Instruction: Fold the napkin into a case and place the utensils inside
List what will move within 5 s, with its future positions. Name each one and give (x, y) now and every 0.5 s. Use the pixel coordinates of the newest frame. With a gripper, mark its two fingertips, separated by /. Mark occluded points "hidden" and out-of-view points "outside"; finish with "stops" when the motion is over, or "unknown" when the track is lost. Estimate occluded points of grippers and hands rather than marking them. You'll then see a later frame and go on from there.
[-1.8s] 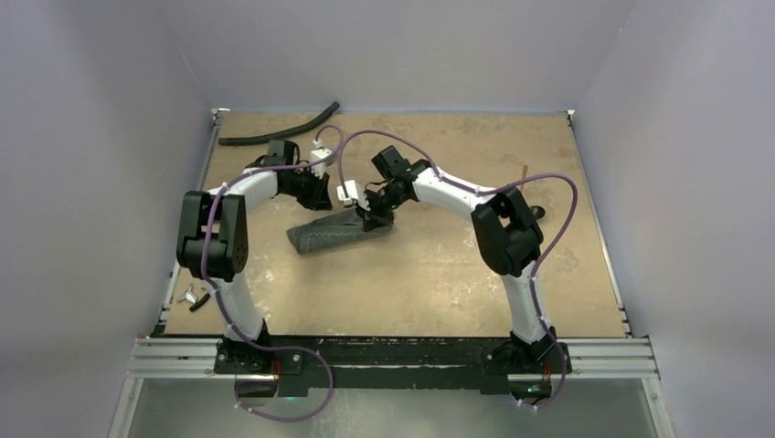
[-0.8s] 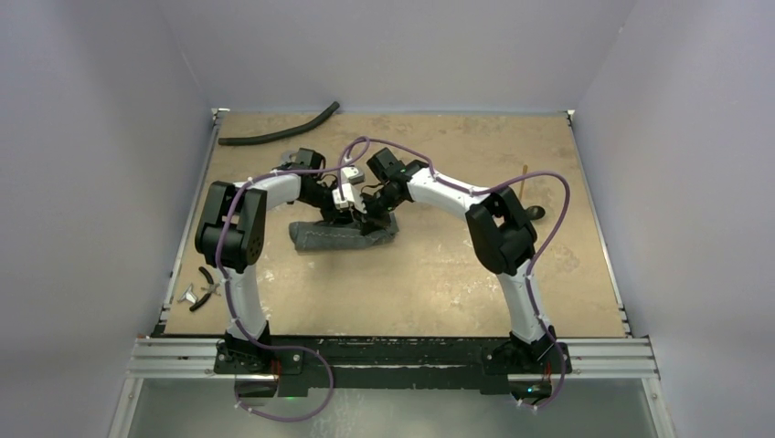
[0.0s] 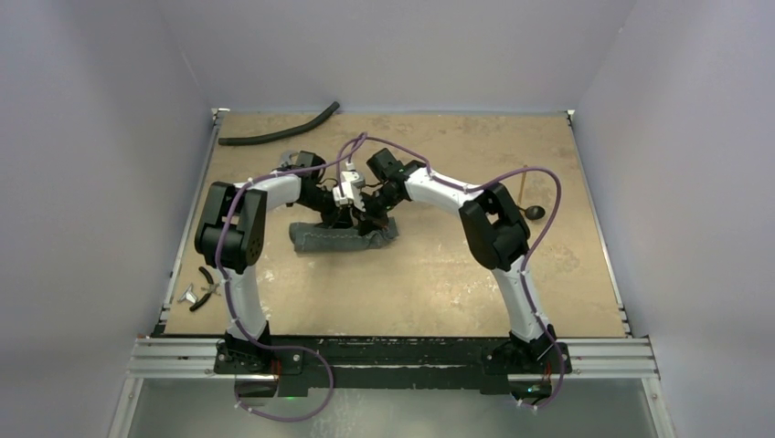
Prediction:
robot's left gripper: (355, 228)/(355, 229) (337, 199)/(337, 200) (314, 223)/(313, 229) (308, 230)/(295, 262) (312, 228)/(300, 257) (311, 222)/(307, 237) (313, 224)/(313, 227) (320, 228)/(320, 230) (320, 237)/(320, 239) stops
robot's right gripper: (361, 232)/(361, 232) (361, 226)/(361, 226) (361, 227)/(361, 227) (360, 227)/(360, 227) (361, 228)/(361, 228) (363, 229)/(363, 229) (369, 239)/(368, 224) (395, 196)/(405, 160) (371, 267)/(373, 231) (359, 266)/(364, 232) (359, 254)/(362, 233)

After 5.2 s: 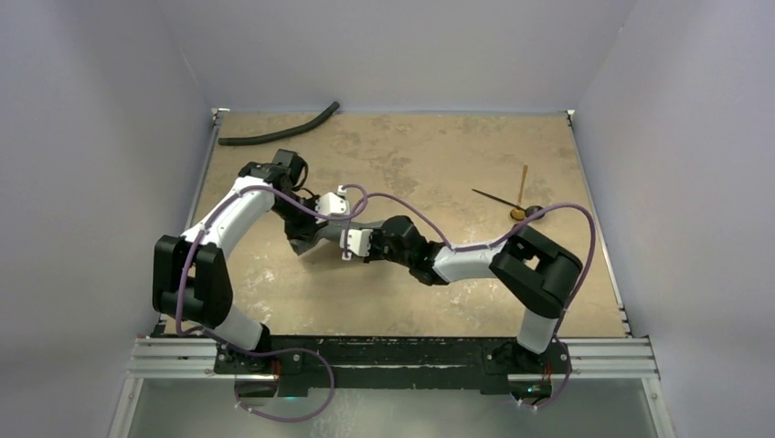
gray cloth napkin: (341, 236) (349, 257) (357, 281) (364, 284) (364, 272) (363, 259) (358, 253) stops
black spoon: (511, 203) (511, 203) (511, 203) (511, 203) hidden hidden hidden (511, 203) (511, 203) (511, 203) (495, 204)
gold spoon: (521, 195) (521, 195) (521, 195) (521, 195) (521, 195) (521, 195) (521, 195) (521, 195) (521, 195) (519, 195) (488, 194)
robot's left gripper: (313, 239)/(313, 241) (318, 246)/(318, 248) (326, 287)/(326, 289) (331, 278)/(330, 279) (326, 259)/(325, 277) (322, 234)/(327, 260) (318, 227)/(324, 249) (316, 208)/(324, 227) (302, 175)/(320, 190) (274, 167)/(300, 179) (261, 158)/(290, 171)
robot's right gripper: (363, 237)/(364, 231) (371, 257)/(370, 254) (393, 284)/(391, 279) (395, 268)/(394, 263) (395, 272)/(392, 252) (397, 262)/(397, 237) (409, 245)/(421, 219) (444, 160)/(473, 157) (503, 170)/(531, 185) (513, 177)/(526, 185) (498, 180)/(498, 180)

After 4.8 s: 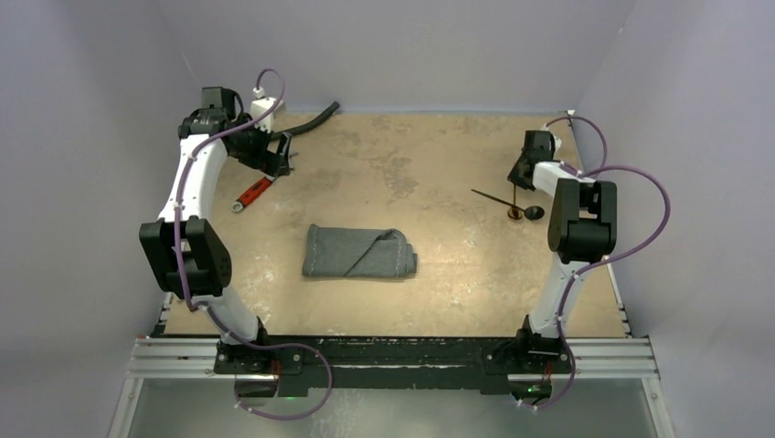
black spoon: (511, 203) (463, 206) (461, 205) (460, 205) (460, 204) (457, 197) (457, 199) (419, 166) (387, 167) (373, 191) (367, 210)
gold spoon: (515, 195) (434, 192) stops
robot's left gripper: (261, 159)/(289, 172) (268, 162)/(295, 175) (285, 167)/(305, 183) (285, 169)/(305, 186) (283, 169)/(303, 186) (289, 167)/(308, 187) (319, 182)/(337, 203) (362, 182)/(377, 201) (376, 190)/(381, 196) (365, 213)/(366, 214) (355, 236)/(355, 237)
robot's right gripper: (515, 182)/(515, 182) (428, 176)/(428, 176) (423, 171)/(436, 170) (448, 187)/(475, 200) (447, 195)/(467, 214) (459, 191)/(464, 197) (462, 195)/(462, 195) (431, 153)/(431, 153) (391, 161)/(391, 161) (395, 168)/(411, 170) (399, 193)/(406, 181)

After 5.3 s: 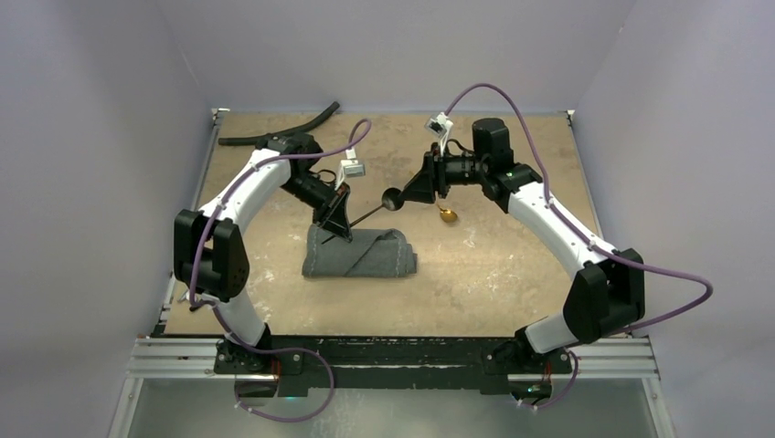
black spoon: (364, 215) (362, 219) (380, 231) (398, 244) (405, 251) (393, 249) (382, 252) (372, 255) stops
robot's left gripper: (353, 237)/(353, 238) (351, 239)/(351, 239) (342, 226)/(345, 235) (315, 241)/(321, 248) (314, 243)/(320, 249) (313, 248)/(319, 254) (313, 251)/(319, 256) (313, 253)/(318, 258) (312, 255)/(316, 260) (308, 244)/(313, 249) (307, 247)/(313, 252)
robot's right gripper: (399, 195)/(404, 188) (387, 202)/(389, 200) (402, 208)/(403, 208) (433, 234)/(433, 234) (435, 239)/(436, 239) (426, 239)/(426, 239) (412, 251)/(412, 251) (401, 252)/(402, 252) (394, 246)/(417, 249) (447, 209)/(469, 218) (443, 215)/(454, 222)

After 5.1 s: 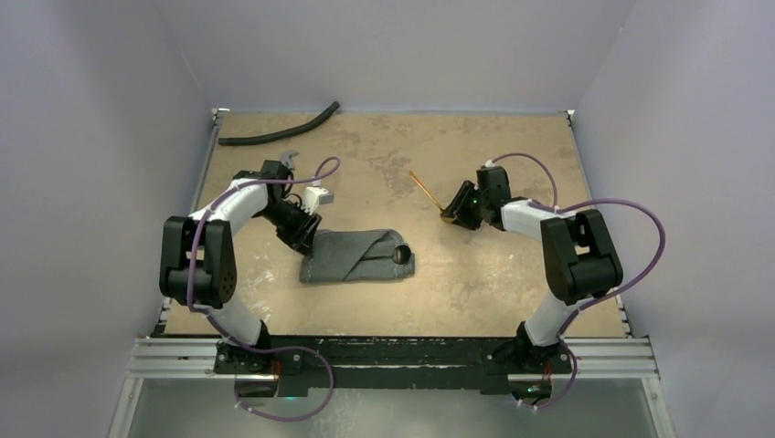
gold spoon: (434, 198) (430, 205) (422, 227) (415, 250) (406, 272) (398, 276) (381, 266) (371, 263) (362, 262) stops
robot's left gripper: (307, 250)/(312, 255) (308, 254)/(313, 258) (309, 254)/(313, 257) (309, 254)/(313, 258) (309, 254)/(313, 258) (309, 255)/(313, 258) (309, 255)/(312, 258) (309, 255)/(312, 258) (308, 255)/(312, 259) (298, 221)/(316, 238) (314, 210)/(334, 226)
robot's right gripper: (443, 214)/(453, 220) (451, 217)/(451, 217) (464, 230)/(464, 230) (450, 269)/(450, 269) (442, 280)/(442, 280) (431, 282)/(431, 282) (414, 272)/(414, 272) (396, 266)/(396, 266) (379, 263)/(398, 261) (395, 224)/(425, 221) (476, 195)/(509, 198)

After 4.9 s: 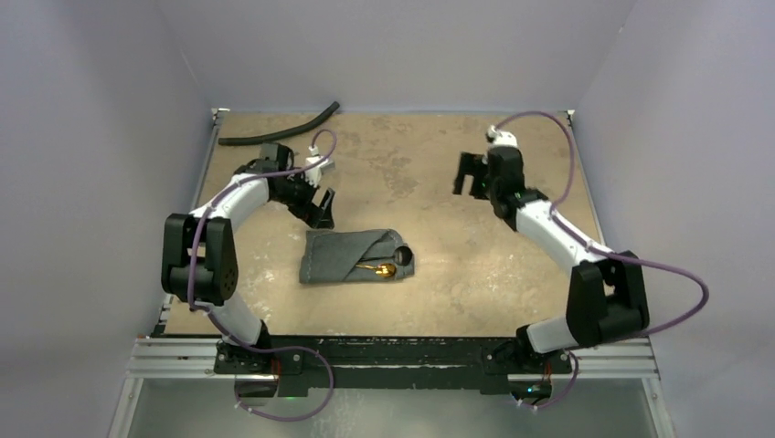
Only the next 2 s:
robot's left gripper: (314, 210)/(333, 225) (292, 198)/(316, 210) (281, 206)/(309, 216) (276, 203)/(309, 211) (275, 198)/(307, 206)
robot's right gripper: (455, 182)/(487, 184) (508, 189)/(541, 199) (503, 198)/(537, 204) (501, 187)/(535, 193) (501, 186)/(535, 192)

